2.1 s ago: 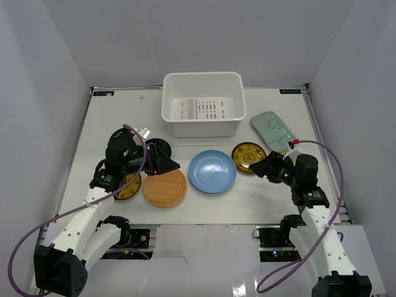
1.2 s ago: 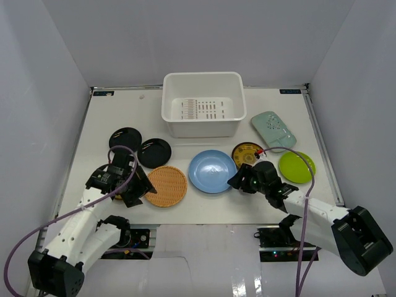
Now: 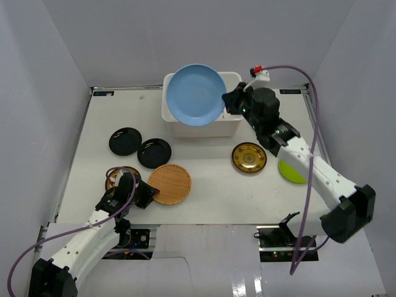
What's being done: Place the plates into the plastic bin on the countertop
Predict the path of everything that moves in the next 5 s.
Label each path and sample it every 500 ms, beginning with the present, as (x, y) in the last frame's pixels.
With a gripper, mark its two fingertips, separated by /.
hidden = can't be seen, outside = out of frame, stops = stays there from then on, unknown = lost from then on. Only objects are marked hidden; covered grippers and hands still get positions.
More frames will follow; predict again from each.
blue plate: (196, 95) (202, 95) (208, 110) stops
orange woven plate: (169, 184) (170, 182) (172, 179) (182, 155) (199, 113) (210, 103) (208, 109) stops
yellow patterned plate: (249, 157) (249, 157) (249, 157) (249, 157) (249, 157) (249, 157) (249, 157) (248, 155) (242, 131) (225, 94) (209, 115)
robot's left gripper: (153, 198)/(158, 191) (154, 192)/(155, 190) (156, 189)/(157, 188) (158, 170)/(159, 169) (185, 101)/(186, 101) (197, 97)/(198, 96) (183, 101)/(193, 94) (150, 109)/(162, 104) (143, 170)/(154, 160) (143, 173)/(151, 161) (149, 165)/(150, 162)
robot's right gripper: (224, 95)/(224, 95) (221, 95)/(222, 95) (212, 97)/(231, 96) (251, 123)/(264, 126) (244, 161)/(255, 164) (244, 167)/(256, 171) (251, 166)/(263, 173) (258, 165)/(260, 166) (264, 147)/(264, 147) (238, 85)/(238, 85) (214, 107)/(224, 109)

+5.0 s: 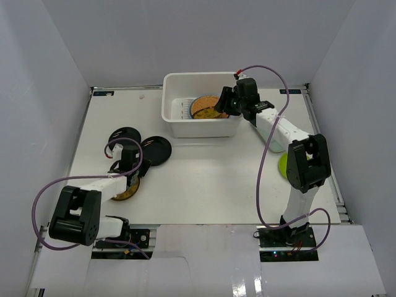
black plate: (155, 151) (157, 152) (170, 130) (194, 90) (201, 108) (209, 106) stops
yellow patterned plate: (122, 184) (122, 184) (122, 184) (122, 184) (122, 184) (122, 184) (122, 184) (150, 175) (210, 92) (214, 101) (211, 105)
robot's left gripper: (148, 165)/(151, 161) (147, 162)/(147, 162) (151, 142)/(151, 142) (183, 95)/(183, 95) (183, 107)/(191, 101) (150, 98)/(162, 91) (110, 143)/(124, 134) (111, 144)/(124, 135) (116, 150)/(123, 137) (123, 164)/(127, 150) (122, 153)/(123, 151)
robot's right gripper: (215, 107)/(224, 109) (222, 102)/(240, 104) (240, 161)/(255, 162) (235, 174)/(248, 175) (221, 181)/(234, 180) (172, 175)/(183, 173) (136, 181)/(143, 181) (165, 177)/(165, 177) (229, 89)/(229, 89) (223, 101)/(231, 102) (238, 98)/(250, 101)

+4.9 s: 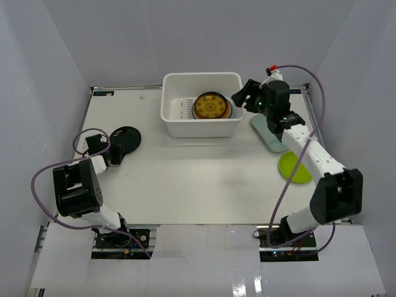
black plate: (125, 140) (129, 139) (133, 109) (174, 94) (199, 87) (207, 97) (208, 110) (209, 109) (209, 107) stops
lime green plate: (297, 167) (297, 167) (297, 167) (297, 167) (294, 164) (293, 147) (261, 103) (216, 91) (205, 104) (209, 103) (209, 103)
robot's left gripper: (123, 155)/(124, 148) (122, 152)/(122, 152) (122, 125)/(122, 125) (162, 104)/(162, 104) (184, 94)/(184, 94) (193, 103)/(193, 103) (187, 112)/(196, 109) (171, 68)/(188, 64) (156, 144)/(171, 145) (156, 163)/(170, 168) (159, 166)/(173, 172)
robot's right gripper: (232, 97)/(244, 100) (258, 118)/(272, 121) (300, 160)/(311, 171) (304, 174)/(310, 188) (301, 176)/(301, 178) (314, 160)/(314, 160) (273, 111)/(273, 111) (225, 83)/(225, 83) (212, 99)/(224, 102) (281, 104)/(293, 115) (291, 144)/(297, 157)

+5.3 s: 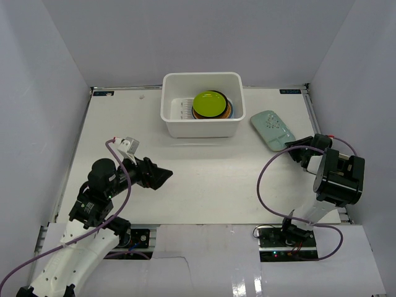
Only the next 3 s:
pale teal rectangular plate: (273, 131) (255, 108) (222, 65) (200, 96) (195, 111) stops
robot's left gripper: (158, 165)/(172, 171) (155, 163)/(170, 168) (154, 162)/(169, 167) (153, 162)/(168, 166) (152, 162)/(168, 165) (150, 161)/(167, 163) (127, 132)/(144, 138)
robot's right gripper: (287, 144)/(288, 148) (297, 132)/(297, 132) (251, 64)/(251, 64) (219, 98)/(220, 98) (215, 106)/(223, 108) (211, 84)/(228, 86) (254, 133)/(270, 123)

